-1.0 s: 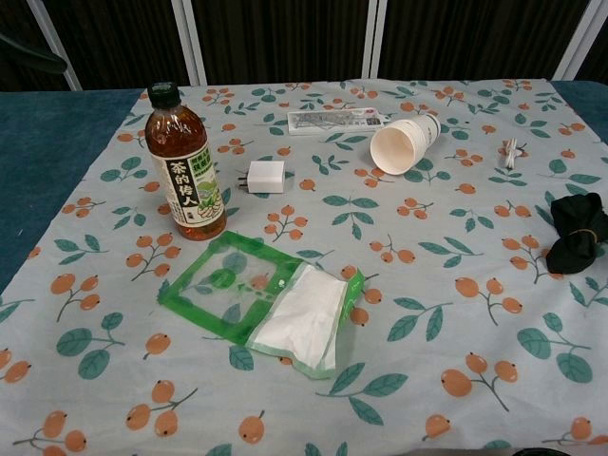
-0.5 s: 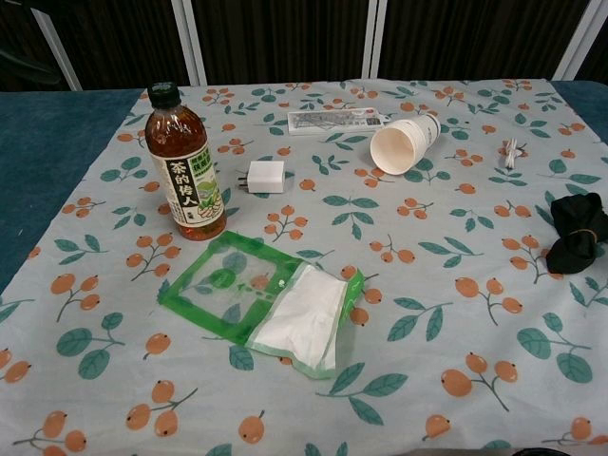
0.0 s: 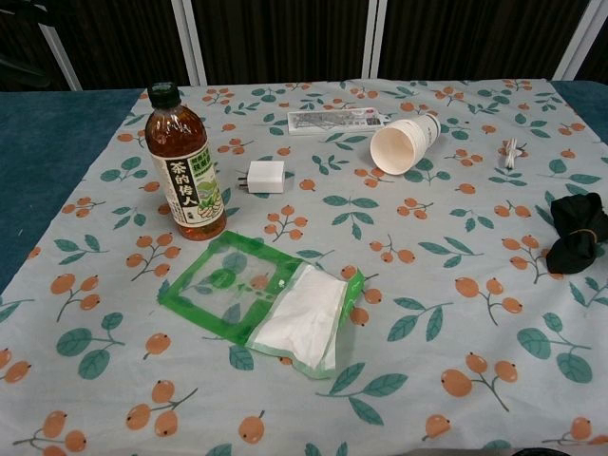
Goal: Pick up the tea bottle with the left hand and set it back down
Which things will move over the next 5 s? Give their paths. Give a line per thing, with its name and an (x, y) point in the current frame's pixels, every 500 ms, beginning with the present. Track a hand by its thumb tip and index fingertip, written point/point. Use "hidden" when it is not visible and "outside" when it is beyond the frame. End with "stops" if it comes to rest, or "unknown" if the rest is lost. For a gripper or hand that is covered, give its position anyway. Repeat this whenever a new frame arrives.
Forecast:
tea bottle with dark green cap: (185, 164) (185, 164) (185, 164) (185, 164) (186, 164) (188, 163) (190, 133) (192, 65) (204, 30) (229, 33) hidden
left robot hand: (48, 82)/(62, 17) (42, 119)/(76, 34) (80, 162)/(101, 85) (136, 171)/(158, 97) (170, 181)/(190, 109) (197, 182)/(216, 118) (203, 146)/(225, 96) (205, 88)/(234, 36) (217, 53)/(245, 4) (245, 25)/(265, 1) outside

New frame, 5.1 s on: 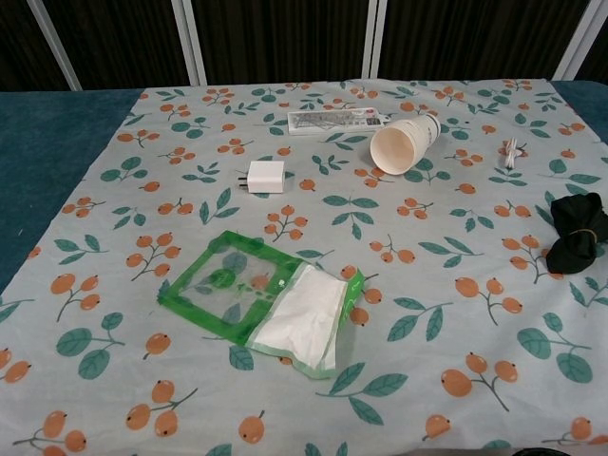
tea bottle with dark green cap: hidden (193, 5) (168, 85) (178, 62) (194, 7) (163, 3) (151, 72) (162, 129) (168, 149) (167, 162) (156, 167)
left robot hand: outside outside (171, 105)/(214, 56) outside outside outside (156, 63)/(186, 38) (177, 144)/(201, 103) (181, 160)/(202, 120) (179, 175)/(202, 123) (151, 186)/(181, 106)

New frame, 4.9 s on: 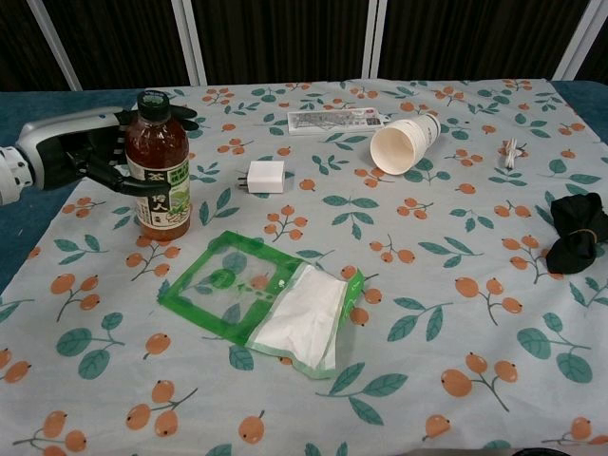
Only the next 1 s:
tea bottle with dark green cap: (160, 167) (141, 165) (141, 165)
left robot hand: (169, 187)/(195, 113) (77, 180)/(124, 80) outside

